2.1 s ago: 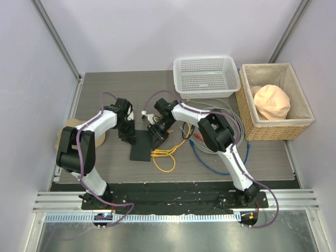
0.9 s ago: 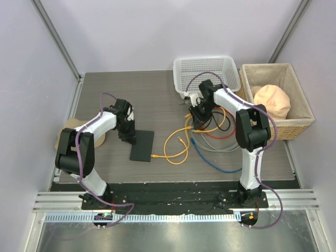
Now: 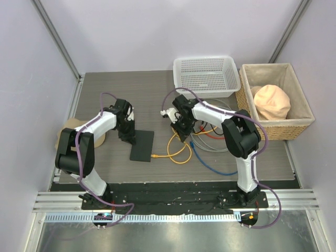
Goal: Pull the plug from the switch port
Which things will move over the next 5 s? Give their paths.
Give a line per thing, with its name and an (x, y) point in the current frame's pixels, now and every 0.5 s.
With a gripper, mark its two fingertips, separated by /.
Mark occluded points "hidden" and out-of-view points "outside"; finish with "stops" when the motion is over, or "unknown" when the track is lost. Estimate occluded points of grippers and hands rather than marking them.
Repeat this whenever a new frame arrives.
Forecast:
black network switch: (142, 145) (151, 137) (151, 137) (151, 137) (150, 137) (147, 140) stops
yellow ethernet cable: (182, 144) (192, 123) (191, 121) (189, 120) (188, 119) (184, 127) (182, 132) (180, 134) stops
robot's left gripper: (133, 143)/(135, 143) (139, 140)/(141, 140) (140, 140)/(141, 140) (132, 137)/(135, 137) (128, 146)/(132, 146) (129, 145)/(134, 144) (128, 138)/(133, 137) (134, 144)/(141, 141) stops
robot's right gripper: (184, 139)/(184, 139) (199, 110)/(199, 110) (188, 120)/(194, 113) (176, 136)/(176, 135) (164, 131)/(165, 130) (154, 148)/(155, 147) (157, 139)/(159, 136) (158, 140)/(161, 137) (159, 147)/(163, 145) stops

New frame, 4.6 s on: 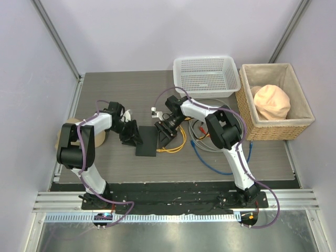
yellow ethernet cable: (180, 135) (180, 135) (180, 135) (182, 134) (184, 131) (186, 130) (185, 132) (184, 134) (184, 134) (185, 131) (185, 131)
robot's right gripper: (159, 148)/(163, 146) (158, 149)/(161, 147) (156, 150)/(162, 147) (163, 145)/(170, 139) (158, 147)/(165, 141) (166, 140)/(171, 134) (171, 135)/(176, 128) (164, 149)/(167, 146) (161, 149)/(163, 146) (157, 152)/(159, 150) (157, 152)/(158, 150)

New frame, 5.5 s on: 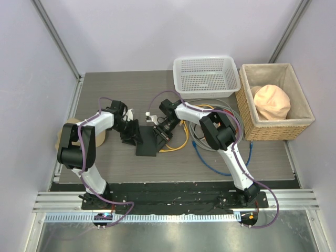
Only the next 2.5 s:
yellow ethernet cable: (185, 131) (186, 132) (190, 131) (191, 125) (193, 121) (195, 119)
robot's left gripper: (135, 144)/(142, 142) (135, 144)/(142, 142) (135, 144)/(142, 142) (133, 141)/(140, 140) (126, 109)/(142, 110) (110, 88)/(130, 91)
robot's right gripper: (158, 151)/(158, 151) (159, 152)/(160, 152) (173, 156)/(173, 155) (209, 131)/(212, 125) (201, 93)/(216, 83) (196, 70)/(214, 63)

